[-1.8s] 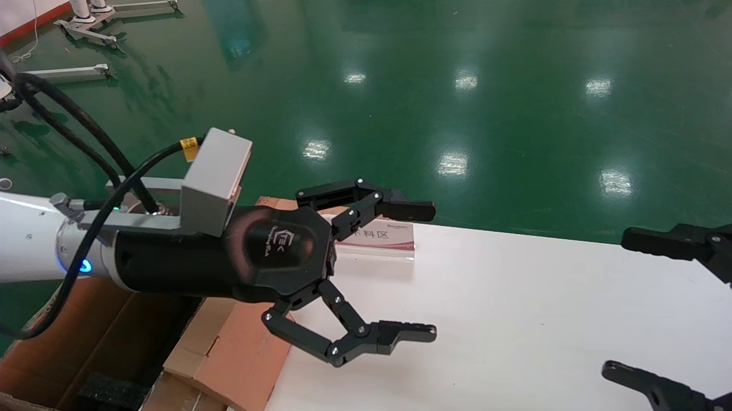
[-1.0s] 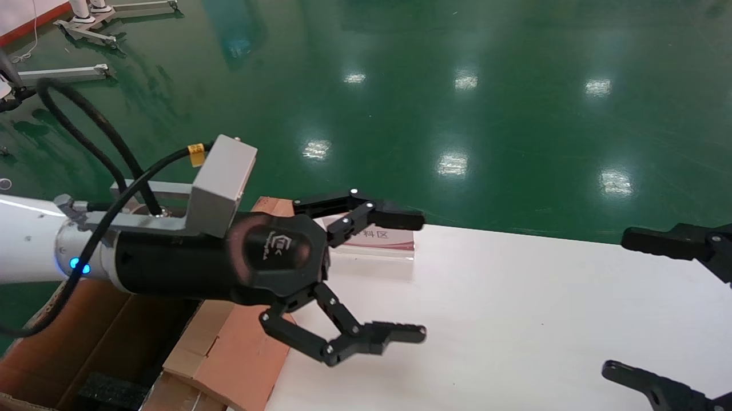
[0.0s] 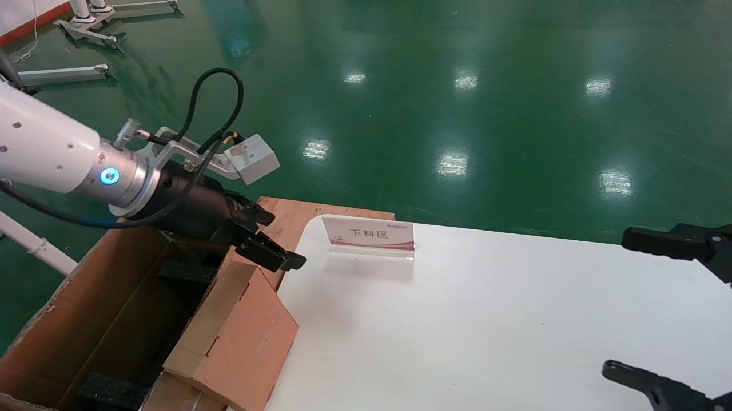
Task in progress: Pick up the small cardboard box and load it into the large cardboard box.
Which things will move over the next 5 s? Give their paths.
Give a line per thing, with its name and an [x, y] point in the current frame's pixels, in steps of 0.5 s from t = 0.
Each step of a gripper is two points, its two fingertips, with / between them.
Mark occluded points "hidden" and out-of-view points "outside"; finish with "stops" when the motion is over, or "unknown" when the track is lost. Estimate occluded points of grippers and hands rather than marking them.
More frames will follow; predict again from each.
small cardboard box: [232, 338] [232, 338] [232, 338] [233, 338] [234, 337] [235, 335] [237, 333] [252, 311] [248, 227] [178, 158] [99, 180]
robot's left gripper: [303, 266]/[283, 229] [278, 275]/[254, 242] [264, 298]/[239, 264] [255, 326]/[231, 291] [255, 334]/[231, 299] [255, 331]/[233, 300] [252, 325]/[239, 307] [261, 306]/[257, 300] [261, 220]/[258, 217] [187, 130]/[184, 127] [113, 179]/[109, 176]
robot's right gripper: [610, 374]/[623, 237] [610, 375]/[623, 237] [610, 375]/[623, 237] [610, 374]/[623, 237] [610, 373]/[623, 237] [601, 359]/[614, 243] [588, 327]/[596, 262] [584, 301]/[587, 282] [584, 299]/[586, 284] [586, 320]/[593, 267] [598, 353]/[610, 246]

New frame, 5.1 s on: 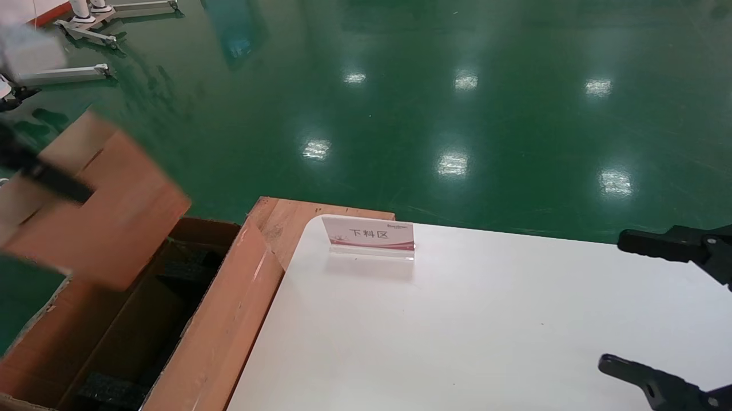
small cardboard box: [89, 202] [60, 274] [71, 301] [81, 311] [85, 313] [85, 309] [87, 310] [87, 315] [90, 319] [139, 334] [164, 341]
robot's left gripper: [99, 197]/[95, 194] [62, 260]/[59, 258] [77, 285]/[74, 283] [90, 297]/[87, 296] [91, 294]/[87, 292] [88, 289]/[85, 288] [89, 297]/[86, 296] [90, 303]/[86, 302] [92, 304]/[83, 300] [99, 304]/[75, 292] [165, 252]/[141, 229]
robot's right gripper: [601, 359]/[613, 243] [610, 373]/[623, 237] stops

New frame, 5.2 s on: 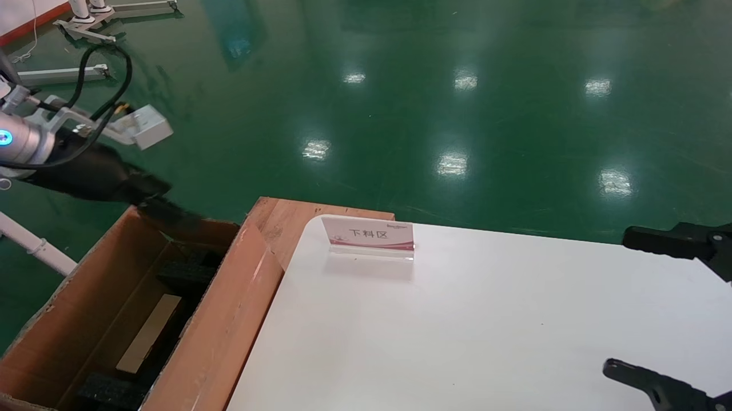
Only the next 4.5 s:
robot's left gripper: [200, 232]/[178, 205] [250, 233]/[231, 200] [336, 263]/[325, 223] [409, 298]/[403, 241] [446, 323]/[445, 243] [428, 336]/[431, 231] stops

